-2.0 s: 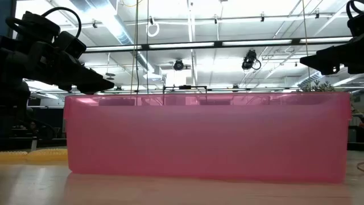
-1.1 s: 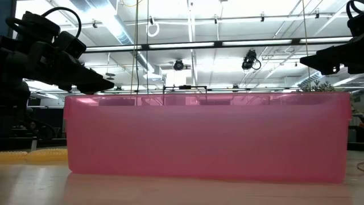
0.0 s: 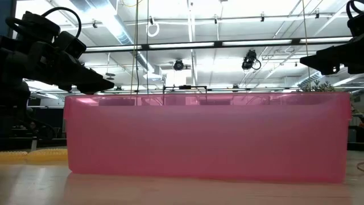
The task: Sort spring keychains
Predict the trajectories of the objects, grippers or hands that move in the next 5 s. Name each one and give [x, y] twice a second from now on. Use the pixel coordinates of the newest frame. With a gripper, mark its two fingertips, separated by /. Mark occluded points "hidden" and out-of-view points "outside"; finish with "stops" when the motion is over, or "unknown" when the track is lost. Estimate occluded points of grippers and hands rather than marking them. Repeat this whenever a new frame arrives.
right gripper: [300, 61]/[300, 59] [300, 61]/[300, 59] [300, 61]/[300, 59] [300, 61]/[300, 59] [300, 61]/[300, 59] [300, 61]/[300, 59] [300, 61]/[300, 59] [300, 61]/[300, 58] [300, 60]/[300, 57] [312, 39]/[314, 38] [332, 7]/[337, 6]

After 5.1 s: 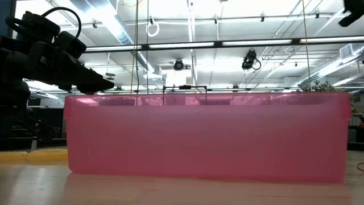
right gripper: [336, 0]/[341, 0] outside outside outside outside outside [332, 27]/[363, 14] [355, 95]/[363, 88] [333, 103]/[363, 101] [348, 162]/[363, 162] [363, 163]/[363, 163]

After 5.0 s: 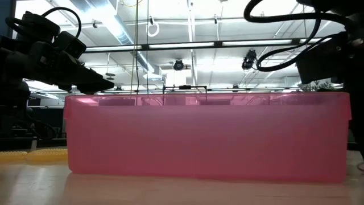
yellow spring keychain: [362, 165] hidden [303, 34] hidden [231, 1] [227, 1] hidden hidden hidden hidden hidden
right gripper: [363, 163]/[363, 163] [340, 95]/[342, 93] [276, 21]/[280, 19] [239, 0]/[242, 0] [227, 0]/[230, 0] [223, 1]/[228, 0] [225, 12]/[238, 9] [247, 54]/[265, 51] [269, 95]/[292, 94] [288, 133]/[314, 133] [293, 153]/[316, 153]

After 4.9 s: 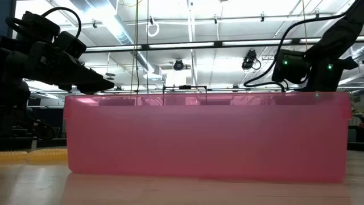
yellow spring keychain: hidden hidden hidden [267, 46] hidden [236, 2] [236, 34] [241, 87] [247, 143] [249, 165] [249, 165]
right gripper: [293, 153]/[318, 153] [295, 155]/[307, 155] [286, 120]/[291, 119] [269, 59]/[272, 56] [251, 9]/[254, 9] [227, 5]/[232, 1] [222, 43]/[225, 35] [231, 41]/[238, 28] [242, 27]/[255, 9] [256, 20]/[268, 2] [271, 19]/[279, 3]

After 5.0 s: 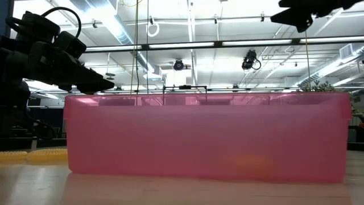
left gripper: [114, 85]/[103, 76] [114, 85]/[103, 76] [114, 84]/[103, 76] [114, 84]/[103, 76] [114, 84]/[103, 76] [114, 84]/[103, 76] [114, 84]/[103, 75] [115, 81]/[105, 68] [118, 65]/[112, 47] [109, 28]/[94, 17] outside
right gripper: [271, 19]/[279, 3] [304, 0]/[316, 0] [312, 2]/[324, 0] [305, 17]/[317, 2] [299, 40]/[307, 29] [295, 65]/[296, 63] stops

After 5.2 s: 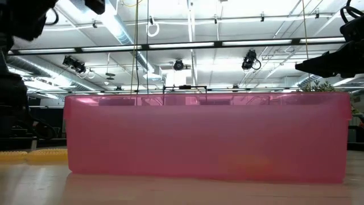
yellow spring keychain: [50, 155] [50, 155] [50, 155] [50, 155] [50, 155] [50, 155] [50, 155] [80, 121] [110, 87] [140, 52] [176, 23]
left gripper: outside [130, 5]/[119, 0] [99, 69]/[97, 59] [73, 105]/[78, 100] [62, 124]/[68, 121] [54, 140]/[60, 139] [45, 156]/[52, 156] [75, 122]/[80, 121] [104, 89]/[108, 87] [134, 55]/[136, 52] [170, 27]/[172, 24]

